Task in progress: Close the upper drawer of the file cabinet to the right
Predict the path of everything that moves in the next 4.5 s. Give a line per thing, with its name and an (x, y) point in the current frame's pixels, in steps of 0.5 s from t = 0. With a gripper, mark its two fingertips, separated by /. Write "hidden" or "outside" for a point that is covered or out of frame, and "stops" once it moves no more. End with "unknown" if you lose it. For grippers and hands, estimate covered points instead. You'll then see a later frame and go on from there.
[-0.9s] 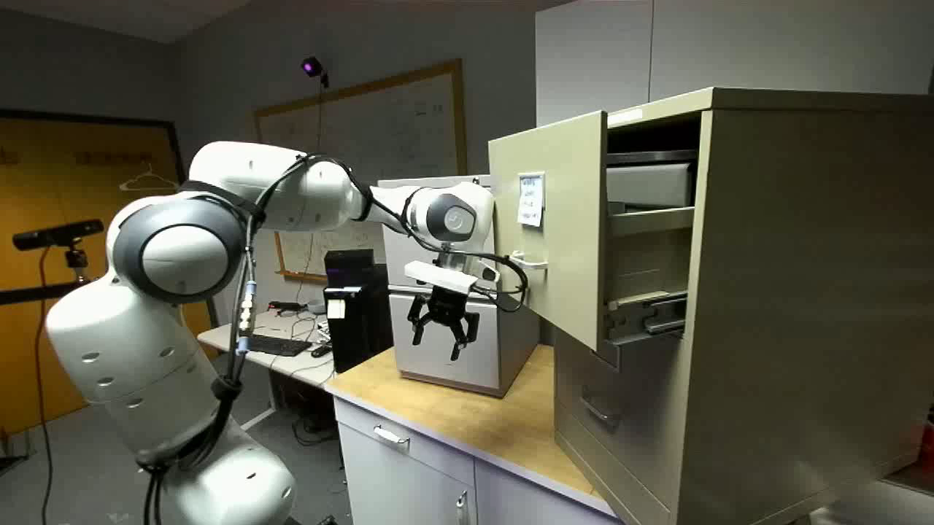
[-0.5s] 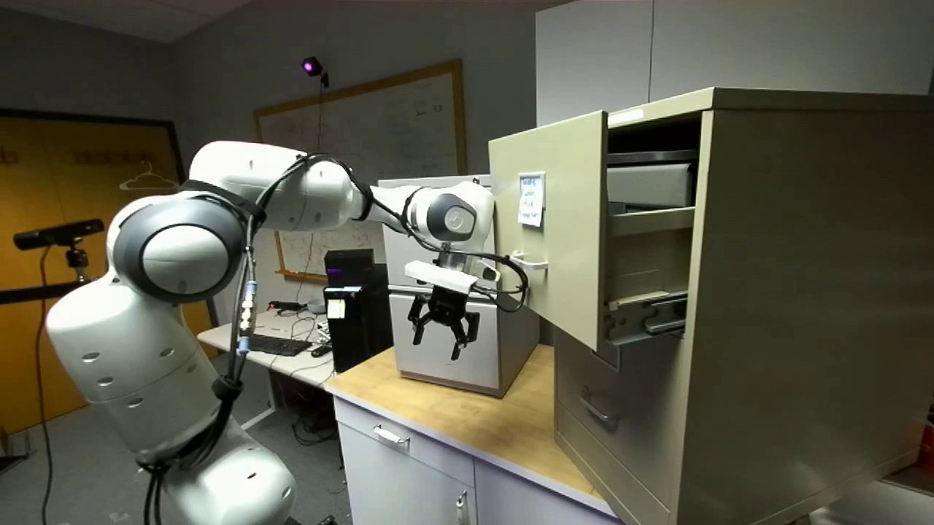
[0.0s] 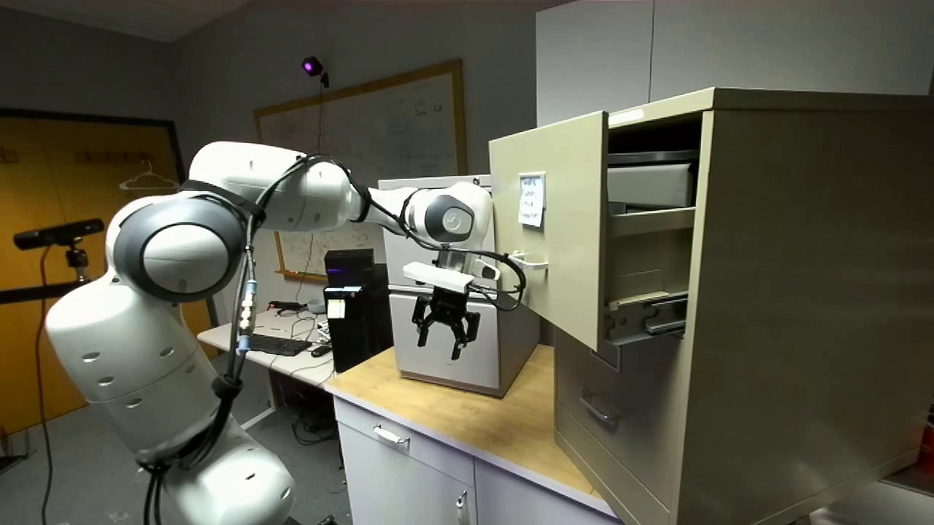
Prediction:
beige file drawer: (591, 229) (591, 229) (591, 229) (591, 229) (591, 229) (592, 229) (603, 226) (614, 222) (620, 221) (626, 220)
gripper: (454, 359)/(421, 346) (462, 337)/(450, 334) (484, 304)/(483, 304) (506, 270)/(506, 270) (506, 238)/(506, 238) (506, 223)/(506, 223) (518, 223)/(517, 223) (546, 221)/(546, 221) (561, 220)/(561, 220) (568, 222)/(568, 222)

